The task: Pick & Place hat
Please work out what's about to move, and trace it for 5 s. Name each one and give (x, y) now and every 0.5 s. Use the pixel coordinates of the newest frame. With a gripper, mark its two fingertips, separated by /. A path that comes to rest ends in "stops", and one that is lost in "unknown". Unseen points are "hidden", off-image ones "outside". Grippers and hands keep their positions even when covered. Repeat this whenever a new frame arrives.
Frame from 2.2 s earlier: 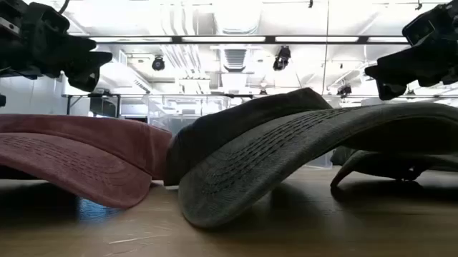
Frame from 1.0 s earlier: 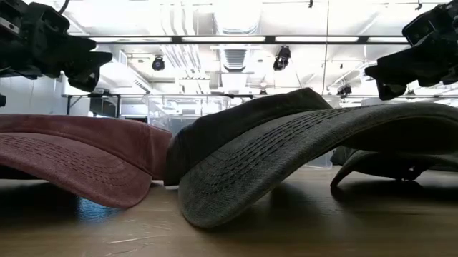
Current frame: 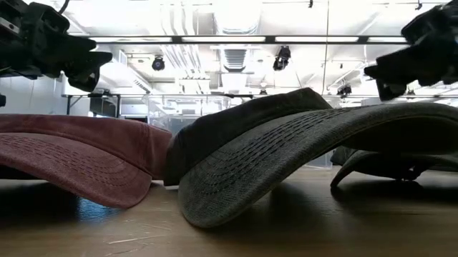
dark gray baseball cap: (397, 161) (397, 161) (397, 161) (397, 161) (397, 161) (397, 159) (400, 146) (409, 111) (335, 16) (323, 50) (311, 84)
gray denim visor: (304, 148) (304, 148) (304, 148) (304, 148) (304, 148) (305, 147) (305, 148) (301, 168) stops
clear plastic bin: (308, 132) (308, 132) (308, 132) (308, 132) (308, 132) (308, 132) (306, 132) (296, 132) (296, 132) (300, 132) (305, 132)
robot's right gripper: (376, 61)/(366, 70) (360, 52)/(358, 67) (365, 7)/(359, 22) (394, 31)/(398, 60) outside/(453, 89) outside/(454, 129) outside outside outside (284, 28)/(284, 28) (278, 75)/(278, 75)

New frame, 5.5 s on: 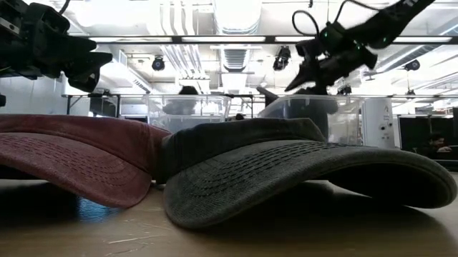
dark gray baseball cap: (299, 118) (306, 121) (312, 129) hidden hidden hidden hidden (312, 130) (313, 133) (302, 136) (295, 136)
gray denim visor: (301, 168) (301, 168) (301, 168) (298, 168) (293, 168) (288, 168) (280, 107) (273, 36) (301, 68) (302, 73) (299, 81)
clear plastic bin: (309, 132) (310, 132) (310, 132) (310, 132) (310, 132) (310, 132) (310, 132) (310, 132) (310, 132) (301, 133) (296, 133)
robot's right gripper: (284, 90)/(287, 97) (324, 52)/(328, 62) (341, 57)/(342, 75) (306, 111)/(324, 124) (289, 134)/(326, 152) (288, 177)/(314, 189) (285, 135)/(285, 135) (298, 10)/(298, 10) (311, 53)/(311, 53) (315, 58)/(315, 58) (307, 62)/(308, 62)

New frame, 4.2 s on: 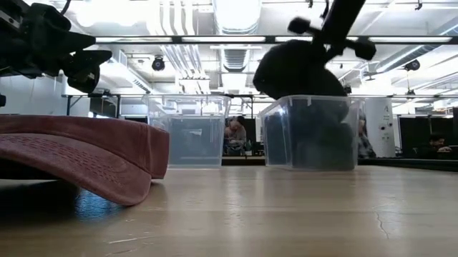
dark gray baseball cap: (313, 135) (295, 136) (295, 136) (281, 139) (272, 139) (264, 140) (258, 140) stops
gray denim visor: (301, 83) (303, 66) (297, 91) (295, 99) (283, 91) (274, 98) (268, 93) (263, 90) (260, 102) (263, 84) (261, 90)
clear plastic bin: (310, 133) (296, 133) (296, 133) (286, 133) (278, 133) (270, 133) (263, 133) stops
clear plastic bin: (188, 131) (188, 131) (188, 131) (188, 131) (188, 131) (184, 131) (178, 131) stops
robot's left gripper: (109, 55)/(96, 43) (109, 56)/(96, 43) (109, 56)/(96, 43) (109, 56)/(96, 42) (109, 56)/(96, 43) (109, 53)/(96, 39) (109, 53)/(96, 39) (110, 52)/(96, 38) (110, 49)/(96, 34) stops
robot's right gripper: (313, 73)/(313, 73) (315, 48)/(315, 48) (305, 75)/(306, 75) (313, 101)/(313, 101) (295, 72)/(296, 72) (293, 98)/(294, 98) (282, 83)/(282, 83) (263, 59)/(273, 59) (261, 90)/(274, 89) (258, 49)/(271, 50) (256, 64)/(269, 65)

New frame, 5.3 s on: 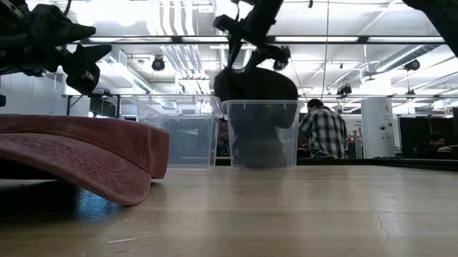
gray denim visor: (258, 98) (263, 98) (268, 99) (269, 99) (270, 99) (271, 99) (272, 99) (272, 99) (272, 99) (265, 81) (257, 58)
robot's left gripper: (110, 49)/(96, 34) (109, 50)/(97, 33) (109, 50)/(97, 33) (109, 50)/(97, 33) (109, 50)/(97, 32) (109, 51)/(98, 31) (108, 51)/(98, 31) (109, 52)/(99, 31) (108, 52)/(100, 31) (115, 58)/(109, 37) (115, 58)/(109, 38)
robot's right gripper: (230, 71)/(243, 77) (256, 84)/(269, 83) (252, 64)/(259, 66) (261, 50)/(271, 53) (272, 56)/(290, 64) (260, 77)/(271, 85) (267, 52)/(267, 52) (299, 65)/(309, 73) (281, 84)/(287, 93) (279, 58)/(280, 59) (276, 18)/(276, 19)

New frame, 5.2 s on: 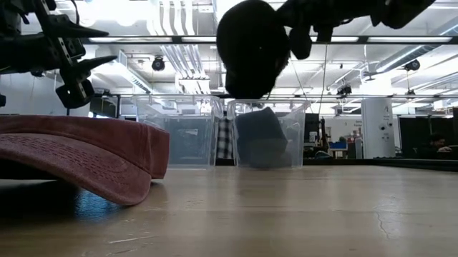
gray denim visor: (253, 49) (258, 81) (259, 97) (256, 87) (257, 91) (259, 101) (260, 104) stops
robot's left gripper: (115, 57)/(109, 36) (114, 52)/(109, 31) (114, 52)/(109, 31) (114, 52)/(109, 31) (114, 51)/(110, 31) (112, 34)/(106, 14) stops
robot's right gripper: (270, 21)/(270, 22) (273, 64)/(273, 64) (278, 80)/(277, 82) (265, 53)/(259, 61) (267, 57)/(260, 68) (259, 68)/(253, 86) (246, 28)/(240, 54) (272, 51)/(286, 60) (264, 113)/(266, 114) (267, 96)/(270, 97) (247, 63)/(255, 70)

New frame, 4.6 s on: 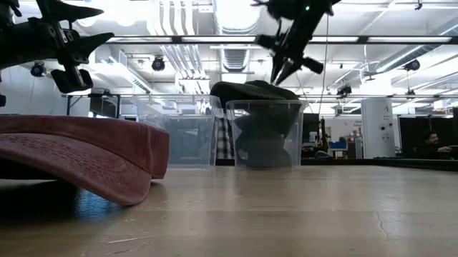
dark gray baseball cap: (260, 140) (260, 140) (259, 140) (259, 140) (262, 141) (276, 141) (279, 141) (286, 141) (294, 141) (301, 141) (301, 141)
gray denim visor: (259, 106) (259, 106) (259, 112) (256, 117) (265, 124) (282, 122) (286, 121) (292, 122) (298, 122) (303, 122) (303, 122)
clear plastic bin: (267, 133) (267, 133) (265, 133) (264, 133) (266, 133) (282, 133) (286, 133) (291, 133) (298, 132) (303, 132) (303, 132)
robot's left gripper: (113, 35)/(106, 15) (113, 35)/(106, 15) (113, 35)/(106, 15) (113, 35)/(106, 15) (113, 35)/(106, 15) (113, 35)/(106, 14) (114, 36)/(107, 16) (114, 36)/(107, 16) (114, 36)/(107, 16) (112, 36)/(107, 16) (78, 78)/(72, 61)
robot's right gripper: (269, 83)/(273, 85) (244, 70)/(253, 78) (252, 98)/(263, 104) (247, 95)/(258, 101) (266, 113)/(278, 118) (303, 94)/(317, 98) (325, 100)/(339, 103) (334, 122)/(343, 123) (338, 102)/(348, 104) (316, 64)/(336, 73) (334, 31)/(359, 52)

